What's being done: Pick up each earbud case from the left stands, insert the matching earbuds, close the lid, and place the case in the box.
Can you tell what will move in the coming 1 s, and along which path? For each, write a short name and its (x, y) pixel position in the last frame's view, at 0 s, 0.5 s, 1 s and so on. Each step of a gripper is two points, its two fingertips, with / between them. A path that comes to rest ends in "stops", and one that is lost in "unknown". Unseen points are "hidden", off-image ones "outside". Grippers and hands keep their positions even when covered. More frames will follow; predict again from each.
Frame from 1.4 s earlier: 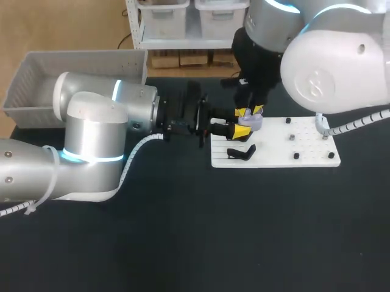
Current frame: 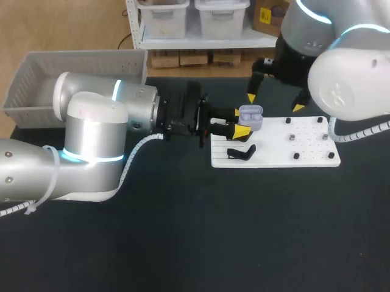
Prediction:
robot's right gripper: (254, 101)/(292, 109) (256, 114)/(296, 121) (260, 95)/(301, 102)

